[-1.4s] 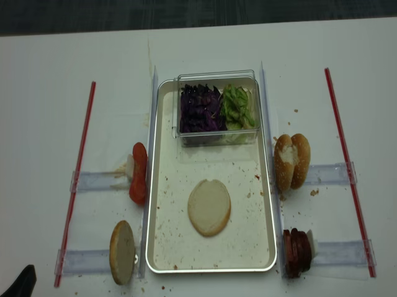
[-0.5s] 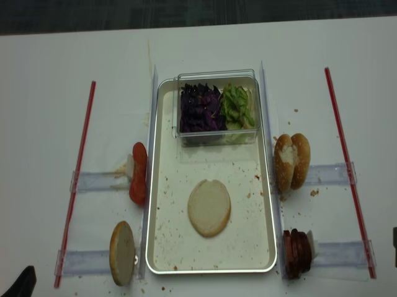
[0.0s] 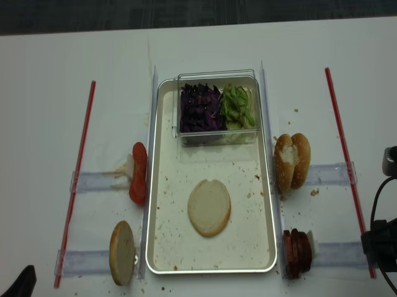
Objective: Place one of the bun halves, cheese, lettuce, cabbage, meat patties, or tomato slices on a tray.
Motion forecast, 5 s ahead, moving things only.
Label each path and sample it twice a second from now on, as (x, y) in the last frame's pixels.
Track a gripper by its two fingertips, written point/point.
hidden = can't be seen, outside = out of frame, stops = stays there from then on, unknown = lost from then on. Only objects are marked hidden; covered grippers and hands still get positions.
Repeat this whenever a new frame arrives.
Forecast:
right gripper: outside outside outside (322, 90)/(355, 87) (303, 93)/(336, 89) (271, 101)/(302, 92) (230, 102)/(259, 87) (228, 105)/(252, 91) (227, 106)/(249, 92) (233, 108)/(242, 102) (237, 106)/(241, 104)

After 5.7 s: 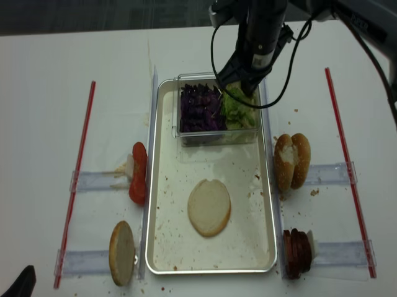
green lettuce leaf: (243, 95) (250, 153) (225, 187) (210, 201) (210, 203) (210, 207) (210, 210) (206, 211) (205, 208) stops
right gripper: (247, 96)/(251, 94) (250, 152)/(254, 150) (224, 187)/(228, 185) (210, 200)/(214, 199) (209, 202)/(213, 201) (209, 204)/(213, 201) (209, 205)/(215, 201) (207, 208)/(220, 196) (204, 204)/(229, 178) (216, 152)/(245, 130) (256, 129)/(290, 113)

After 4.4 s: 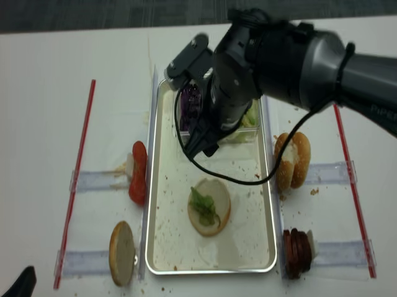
right gripper: (208, 157)/(236, 134) (248, 134)/(281, 116) (287, 111)/(327, 99) (327, 88)/(372, 82) outside outside outside outside outside outside outside

